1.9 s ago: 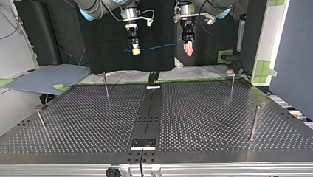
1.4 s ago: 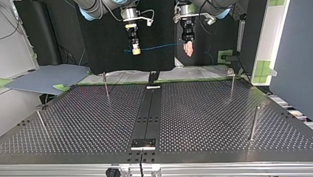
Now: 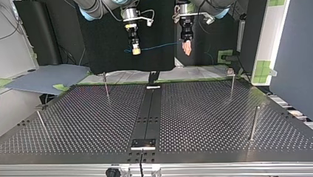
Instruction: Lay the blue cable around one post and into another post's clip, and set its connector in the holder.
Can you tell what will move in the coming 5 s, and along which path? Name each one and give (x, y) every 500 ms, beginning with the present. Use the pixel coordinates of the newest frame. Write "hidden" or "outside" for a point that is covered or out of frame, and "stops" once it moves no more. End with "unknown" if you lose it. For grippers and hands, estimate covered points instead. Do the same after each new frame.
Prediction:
blue cable: (164, 45) (163, 44) (162, 43) (162, 43) (162, 46) (163, 57) (165, 66) (173, 72) (185, 77) (198, 81) (205, 87)
robot's left gripper: (187, 47) (185, 45) (185, 45) (185, 45) (188, 47) (191, 58) (197, 67) (209, 70) (229, 77) (265, 87) (264, 98)
robot's right gripper: (136, 51) (136, 51) (134, 49) (133, 45) (133, 50) (130, 63) (127, 74) (129, 83) (140, 86) (150, 88) (161, 91)

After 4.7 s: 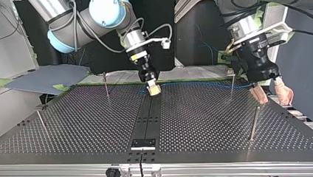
blue cable: (202, 83) (206, 90) (209, 97) (215, 101) (220, 107) (218, 115) (212, 118) (206, 117) (201, 115) (195, 113) (189, 106)
robot's left gripper: (269, 92) (264, 103) (274, 109) (280, 114) (297, 120) (279, 119) (262, 118) stops
robot's right gripper: (154, 89) (165, 94) (169, 100) (173, 104) (173, 107) (163, 117) (149, 117) (133, 111) (121, 104) (100, 99) (88, 87)

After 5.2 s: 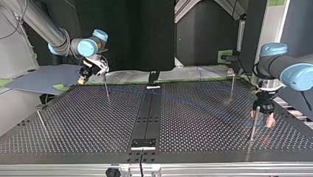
blue cable: (188, 103) (192, 74) (188, 80) (183, 82) (180, 81) (177, 83) (185, 76) (185, 77) (186, 79) (187, 79) (188, 78)
robot's right gripper: (84, 80) (94, 62) (95, 48) (91, 43) (80, 54) (75, 66) (86, 68) (80, 68) (86, 70) (89, 71) (90, 70)

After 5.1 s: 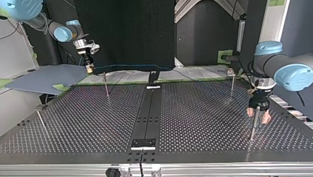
blue cable: (189, 78) (191, 76) (194, 75) stops
robot's left gripper: (258, 113) (260, 111) (269, 104) (291, 99) (291, 103) (277, 109) (269, 110) (269, 110) (269, 110) (267, 107) (267, 107)
robot's right gripper: (91, 69) (96, 68) (100, 66) stops

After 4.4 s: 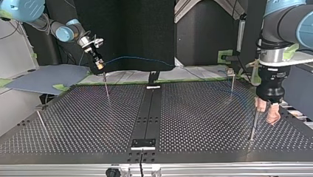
robot's left gripper: (267, 107) (267, 107) (266, 106) (267, 106) (267, 106) (267, 106) (265, 104) (242, 92) (224, 92) (208, 91) (194, 88)

